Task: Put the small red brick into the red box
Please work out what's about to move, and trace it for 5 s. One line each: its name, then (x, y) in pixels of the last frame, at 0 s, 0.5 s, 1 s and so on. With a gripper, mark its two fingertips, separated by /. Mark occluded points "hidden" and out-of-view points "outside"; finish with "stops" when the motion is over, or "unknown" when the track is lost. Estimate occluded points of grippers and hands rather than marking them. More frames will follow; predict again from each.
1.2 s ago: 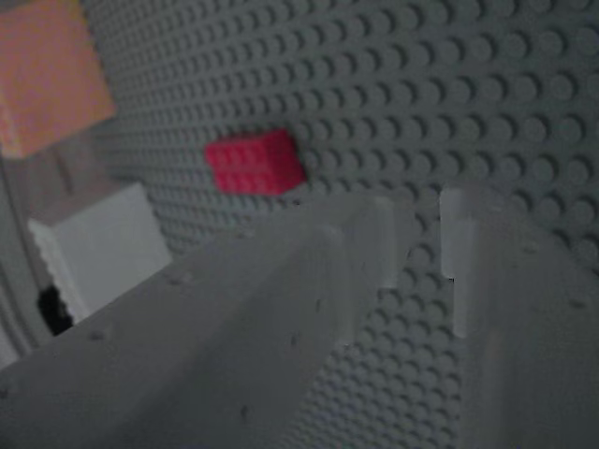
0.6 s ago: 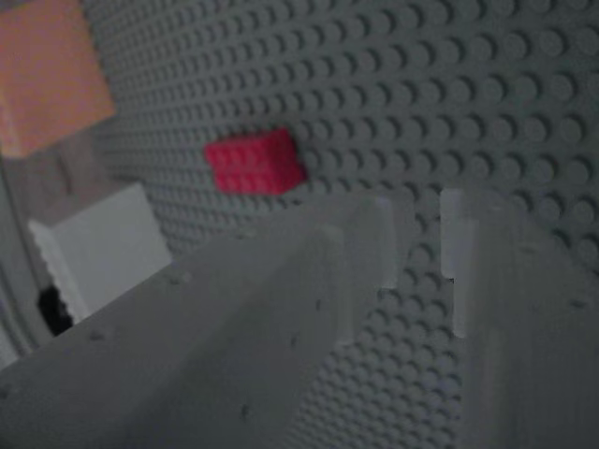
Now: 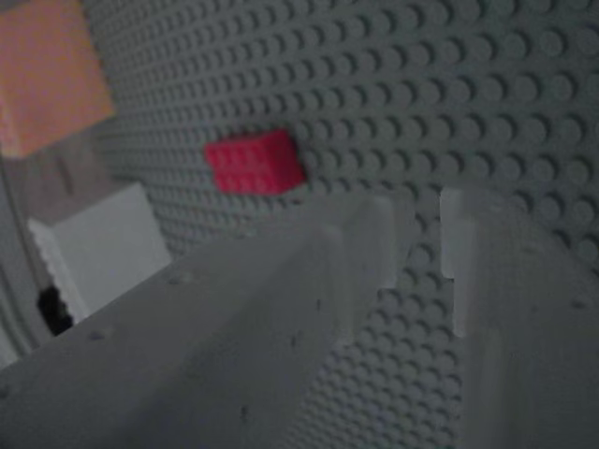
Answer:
small red brick: (256, 164) (214, 114) (172, 65) (228, 102) (285, 139) (341, 176) (349, 234) (368, 247) (376, 251) (376, 251) (396, 223)
white robot gripper: (408, 213)/(446, 211) (403, 213)/(446, 210) (399, 212)/(446, 210) (337, 211)/(446, 210) (275, 209)/(446, 210) (213, 208)/(446, 210) (217, 208)/(446, 210) (281, 208)/(446, 210) (307, 208)/(446, 210) stops

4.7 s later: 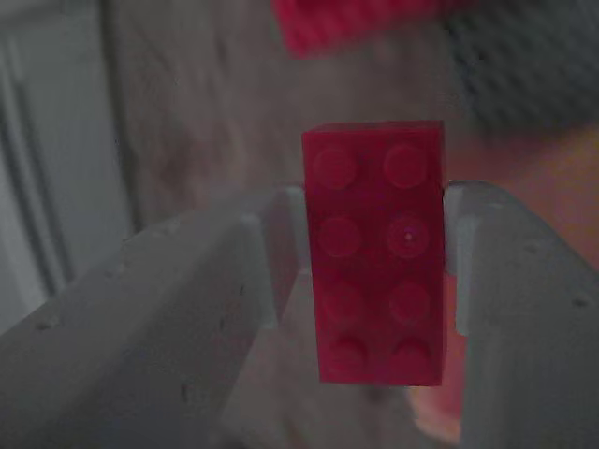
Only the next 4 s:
small red brick: (376, 251) (410, 205) (443, 159) (463, 131) hidden hidden hidden hidden hidden
white robot gripper: (307, 208)/(446, 210) (301, 207)/(446, 210) (295, 206)/(446, 210) (309, 207)/(446, 210) (351, 210)/(446, 210) (392, 212)/(446, 210) (409, 213)/(446, 210) stops

